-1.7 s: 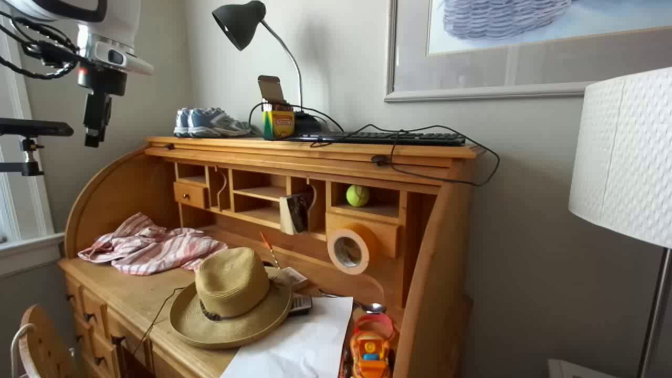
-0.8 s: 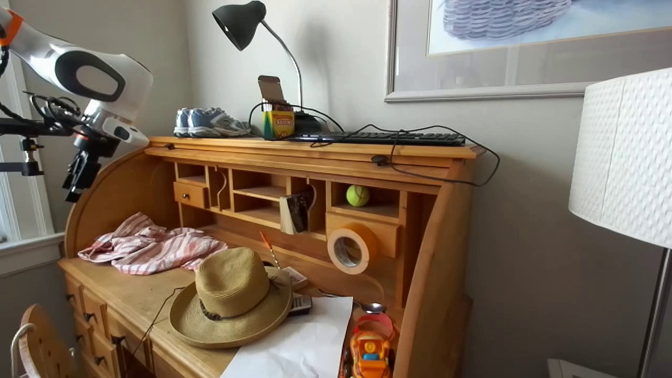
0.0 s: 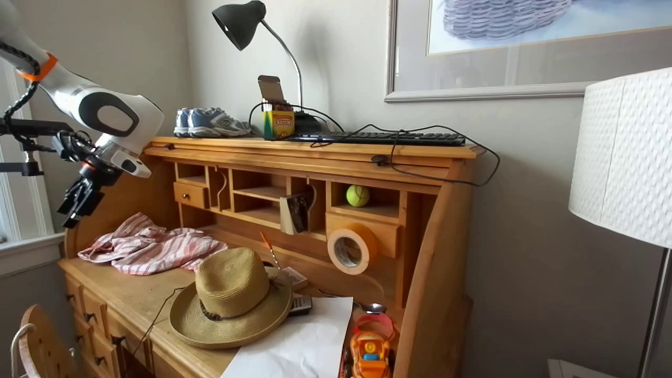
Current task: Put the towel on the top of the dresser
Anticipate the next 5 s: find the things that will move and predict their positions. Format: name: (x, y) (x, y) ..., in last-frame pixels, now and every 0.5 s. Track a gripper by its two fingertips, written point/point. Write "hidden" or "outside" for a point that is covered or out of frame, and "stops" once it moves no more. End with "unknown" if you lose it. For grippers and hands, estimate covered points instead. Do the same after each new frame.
red and white striped towel: (152, 248) (152, 248) (152, 248) (152, 248) (152, 248) (152, 248) (153, 248) (153, 249) (154, 250) (157, 248) (170, 240)
gripper: (68, 228)/(62, 215) (118, 250)/(107, 236) (130, 265)/(116, 250) (130, 268)/(116, 254) (138, 263)/(123, 249) (135, 255)/(119, 242) (131, 256)/(117, 248) (125, 258)/(123, 256) (120, 248)/(119, 248) (129, 229)/(129, 229) (124, 230)/(125, 229)

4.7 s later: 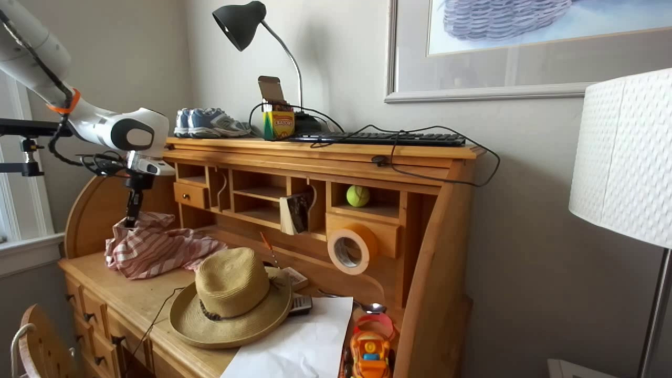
red and white striped towel: (158, 248) (176, 237) (195, 226) (211, 213) (230, 193) (274, 174) (296, 164) (351, 165) (390, 154) (381, 152) (349, 111)
gripper: (130, 227)/(130, 227) (125, 230)/(125, 229) (183, 196)/(184, 196) (209, 141)/(210, 140) (235, 128)/(236, 127) (286, 57)/(287, 55) (296, 38)/(297, 37) (354, 10)/(355, 8) outside outside outside

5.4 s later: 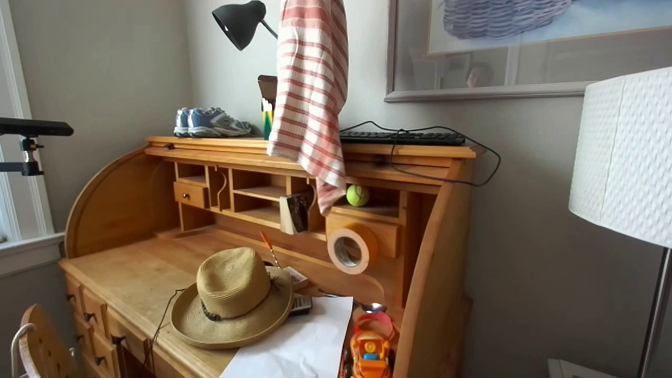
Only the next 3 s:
red and white striped towel: (311, 71) (314, 75) (309, 71) (315, 98) (317, 118) (322, 131) (329, 139)
gripper: outside outside outside outside outside (347, 21)/(349, 19) (366, 57)/(367, 56)

